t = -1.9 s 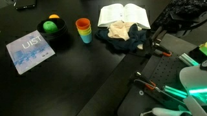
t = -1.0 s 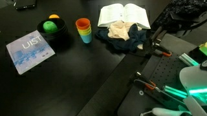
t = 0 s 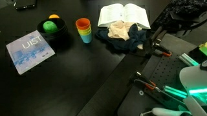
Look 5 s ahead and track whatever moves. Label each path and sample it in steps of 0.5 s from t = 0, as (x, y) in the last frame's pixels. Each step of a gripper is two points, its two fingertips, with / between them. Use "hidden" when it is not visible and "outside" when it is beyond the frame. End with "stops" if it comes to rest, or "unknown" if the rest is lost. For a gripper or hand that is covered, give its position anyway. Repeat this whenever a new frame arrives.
gripper: outside outside outside outside outside outside outside outside/(78, 0) outside/(79, 4) outside/(81, 10) outside/(72, 9)

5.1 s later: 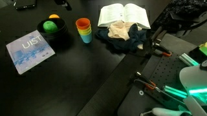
gripper: outside/(70, 9) outside/(65, 9) outside/(75, 1) outside outside outside/(117, 9) outside/(104, 11) outside/(95, 11) outside/(94, 11) outside/(94, 11) (94, 1)/(89, 14)

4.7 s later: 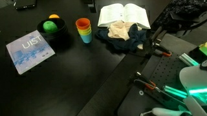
gripper: outside/(95, 12) (88, 8)/(84, 21) (85, 20)/(82, 32) (84, 19)/(82, 31) (84, 19)/(82, 31) (84, 22)/(81, 34) (83, 29)/(81, 41) (84, 31)/(82, 43) stops

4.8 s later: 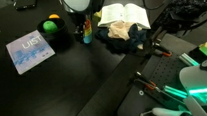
orange plastic cup: (84, 27) (84, 27) (84, 27) (85, 27) (83, 28) (82, 29) (81, 28) (79, 27) (77, 25) (75, 23) (72, 19)
yellow plastic cup: (85, 30) (85, 30) (85, 30) (85, 31) (84, 31) (83, 32) (81, 31) (80, 30) (78, 29) (76, 27) (73, 23)
yellow plastic cup: (85, 33) (85, 33) (85, 33) (86, 33) (85, 34) (83, 35) (82, 35) (81, 34) (79, 32) (77, 30) (74, 26)
blue plastic cup: (86, 35) (86, 36) (86, 36) (87, 36) (85, 37) (84, 38) (83, 38) (82, 37) (81, 37) (79, 37) (78, 37)
gripper: (84, 33)/(83, 43) (84, 33)/(83, 43) (84, 32)/(83, 43) (85, 34)/(83, 43) (84, 38)/(84, 41) (82, 37)/(82, 39) (81, 37)/(81, 38) (79, 34)/(79, 35) (74, 30)/(74, 32) (73, 30)/(73, 31) (72, 29)/(72, 30)

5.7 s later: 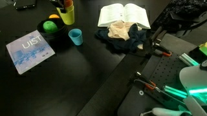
orange plastic cup: (66, 5) (71, 5) (79, 18) (87, 31) (89, 38) (92, 41) (93, 43) (91, 38) (92, 42) (93, 45) (93, 46)
yellow plastic cup: (67, 10) (72, 10) (80, 22) (88, 35) (90, 41) (92, 45) (93, 46) (91, 41) (93, 45) (93, 48) (94, 49)
yellow plastic cup: (67, 14) (73, 14) (81, 27) (88, 39) (90, 45) (92, 48) (93, 49) (91, 44) (93, 48) (94, 52) (94, 53)
gripper: (64, 11)/(64, 12) (70, 10)/(70, 11) (80, 29)/(80, 30) (87, 39)/(87, 40) (89, 45)/(88, 46) (92, 49)/(92, 50) (92, 51)/(92, 52) (91, 45)/(91, 46) (93, 51)/(93, 52) (93, 54)/(93, 55) (95, 53)/(95, 58)

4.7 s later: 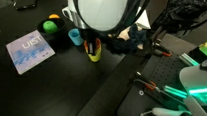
orange plastic cup: (93, 46) (93, 46) (93, 47) (93, 47) (93, 47) (93, 44) (92, 43) (90, 39) (87, 36) (81, 29) (74, 28)
yellow plastic cup: (93, 49) (94, 49) (94, 50) (94, 50) (94, 49) (93, 47) (92, 46) (90, 43) (88, 39) (81, 34) (75, 34)
yellow plastic cup: (94, 53) (94, 53) (94, 53) (94, 53) (94, 52) (94, 50) (93, 49) (92, 49) (90, 48) stops
gripper: (94, 54)/(94, 55) (95, 52)/(96, 60) (94, 48)/(95, 61) (91, 44)/(92, 57) (92, 44)/(93, 54) (93, 49)/(93, 51) (92, 48)/(92, 49) (89, 44)/(89, 45) (87, 41)/(87, 42) (80, 32)/(80, 33) (73, 36)/(73, 37)

